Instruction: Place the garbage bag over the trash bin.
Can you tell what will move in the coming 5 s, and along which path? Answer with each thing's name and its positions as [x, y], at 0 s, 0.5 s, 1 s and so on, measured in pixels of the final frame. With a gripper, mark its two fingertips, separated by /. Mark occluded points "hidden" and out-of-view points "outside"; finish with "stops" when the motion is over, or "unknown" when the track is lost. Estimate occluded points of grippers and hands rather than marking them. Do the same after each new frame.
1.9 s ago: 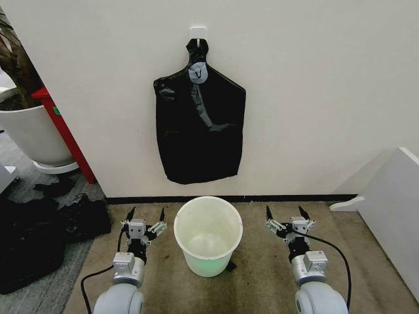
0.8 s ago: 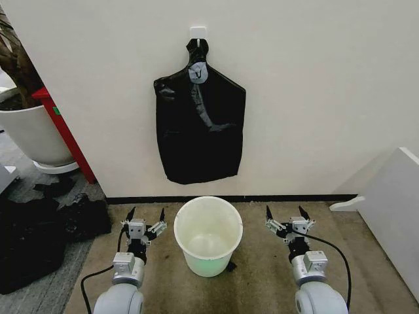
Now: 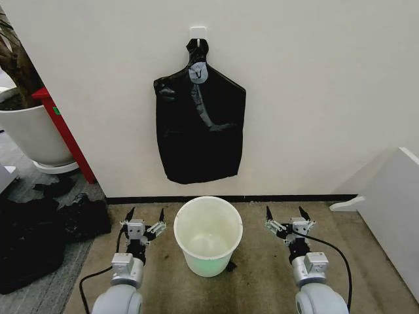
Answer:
robot's left gripper: [134, 209]/[161, 210] [108, 209]/[140, 209] [100, 213]/[135, 213] [104, 231]/[138, 232] [100, 226]/[134, 225] [86, 222]/[122, 222] [81, 221]/[118, 221] stops
robot's right gripper: [297, 206]/[269, 207] [318, 212]/[284, 211] [320, 214]/[286, 212] [307, 193]/[282, 186] [277, 170]/[265, 160] [248, 136]/[245, 118] [225, 104]/[222, 81] [209, 91]/[204, 65] [201, 78]/[195, 49] [197, 73]/[190, 48] [194, 63]/[192, 54]

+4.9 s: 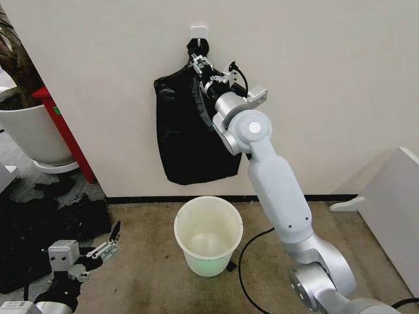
robot's right gripper: [195, 66]/[191, 51] [197, 59]/[197, 59] [197, 65]/[197, 65] [202, 89]/[202, 89] [203, 110]/[203, 110] [203, 133]/[203, 133] [208, 158]/[208, 157] [209, 175]/[209, 175] [209, 189]/[209, 189] [209, 185]/[209, 185] [211, 177]/[211, 177]

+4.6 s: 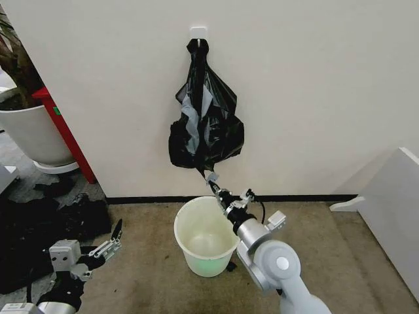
robot's left gripper: [81, 222]/[118, 220] [84, 216]/[120, 215] [90, 201]/[124, 201] [112, 156]/[145, 161] [132, 135]/[163, 144] [137, 120]/[167, 132] [140, 111]/[169, 120] [157, 93]/[186, 100] [183, 83]/[212, 91] [175, 87]/[204, 96] [170, 120]/[198, 130]
robot's right gripper: [210, 181]/[210, 181] [210, 177]/[210, 177] [212, 176]/[212, 176] [211, 176]/[211, 176] [213, 174]/[213, 174] [216, 174]/[216, 174] [216, 173]/[216, 173] [216, 174]/[216, 174] [215, 174]/[215, 174] [213, 175]/[213, 175] [210, 176]/[210, 176]

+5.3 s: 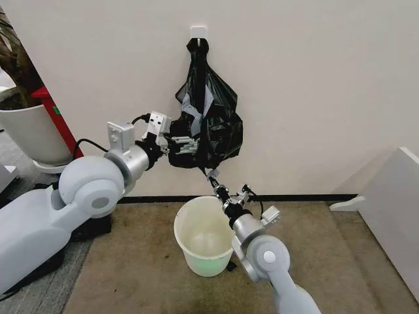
robot's left gripper: [172, 123]/[200, 133] [174, 120]/[201, 130] [188, 126]/[213, 136] [193, 125]/[207, 131] [192, 127]/[193, 128] [182, 109]/[182, 109] stops
robot's right gripper: [210, 177]/[210, 177] [212, 178]/[212, 177] [215, 177]/[215, 177] [219, 176]/[219, 176] [221, 177]/[221, 177] [226, 174]/[225, 173] [248, 167]/[236, 167] [258, 139]/[233, 143] [242, 131]/[215, 138] [239, 132]/[214, 138] [233, 130]/[222, 133]

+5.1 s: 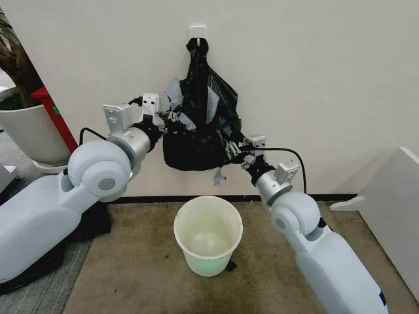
black garbage bag: [200, 122] [202, 141] [204, 157] [208, 162] [213, 161] [217, 155] [221, 150] [216, 167] [211, 184] [207, 201] [209, 213]
robot's left gripper: [179, 108]/[179, 108] [164, 114]/[164, 114] [173, 166]/[173, 166] [181, 159]/[181, 159] [176, 161]/[176, 161] [178, 143]/[178, 143] [179, 136]/[180, 136] [188, 184]/[188, 184] [187, 199]/[187, 199] [169, 193]/[169, 193] [173, 215]/[174, 215]
robot's right gripper: [232, 130]/[224, 132] [238, 124]/[238, 124] [239, 152]/[238, 152] [250, 141]/[250, 141] [270, 141]/[270, 141] [291, 123]/[291, 123] [287, 120]/[287, 120] [250, 158]/[249, 158] [234, 181]/[234, 181] [260, 186]/[259, 186] [256, 213]/[256, 213]

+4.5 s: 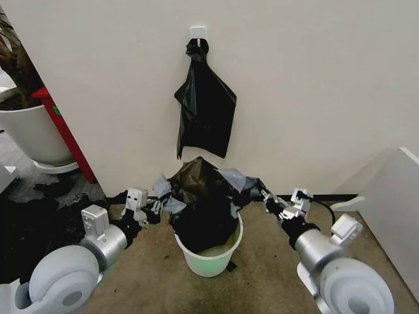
black garbage bag: [207, 201] [209, 213] [210, 225] [212, 237] [207, 239] [208, 240] stops
robot's left gripper: [169, 193]/[169, 193] [173, 215]/[174, 215] [173, 217]/[173, 217] [179, 236]/[179, 236] [168, 240]/[168, 240] [166, 245]/[166, 245] [165, 249]/[166, 249] [164, 241]/[164, 241] [164, 243]/[164, 243] [170, 246]/[170, 246] [175, 247]/[175, 247]
robot's right gripper: [260, 186]/[259, 186] [256, 213]/[256, 213] [257, 230]/[257, 230] [257, 237]/[257, 237] [256, 243]/[256, 243] [253, 248]/[253, 248] [252, 257]/[251, 256] [254, 238]/[254, 238] [249, 237]/[248, 237] [244, 234]/[244, 233] [242, 242]/[242, 242]

